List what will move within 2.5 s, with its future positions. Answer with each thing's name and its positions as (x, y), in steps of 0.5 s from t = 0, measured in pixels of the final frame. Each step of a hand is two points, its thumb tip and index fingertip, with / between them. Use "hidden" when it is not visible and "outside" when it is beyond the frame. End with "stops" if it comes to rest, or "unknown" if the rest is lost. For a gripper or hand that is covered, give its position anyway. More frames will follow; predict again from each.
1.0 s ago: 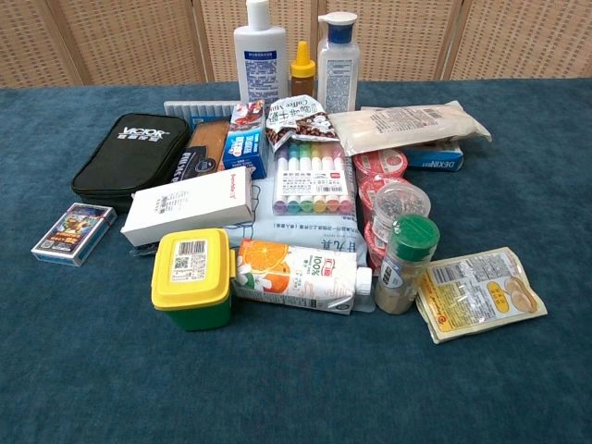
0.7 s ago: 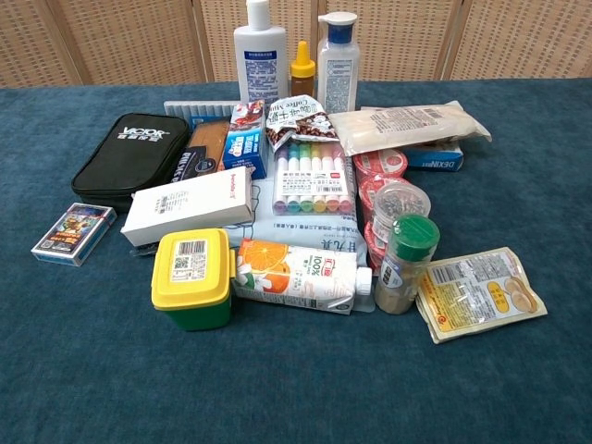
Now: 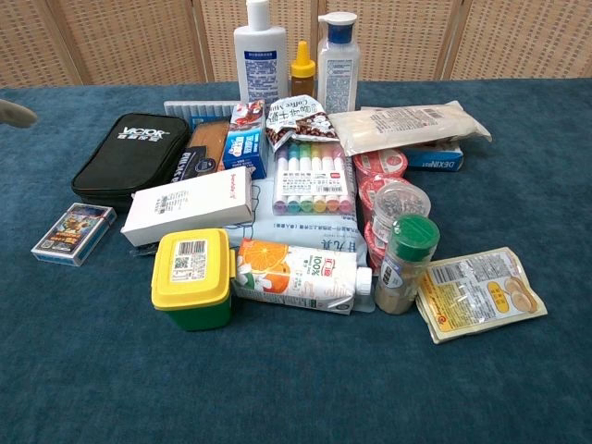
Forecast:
white cardboard box: (189, 205) (189, 205) (189, 205) (183, 199) (152, 92) (104, 0)
blue printed carton: (246, 140) (246, 140) (246, 140) (242, 135) (236, 133) (236, 133)
white bottle with blue label: (262, 63) (262, 63) (262, 63) (263, 59) (271, 89) (271, 89)
five-fingered robot hand: (0, 213)/(35, 118) (115, 232)/(165, 142) (168, 244)/(219, 165) (178, 227)/(205, 162) (146, 123)/(171, 44) outside

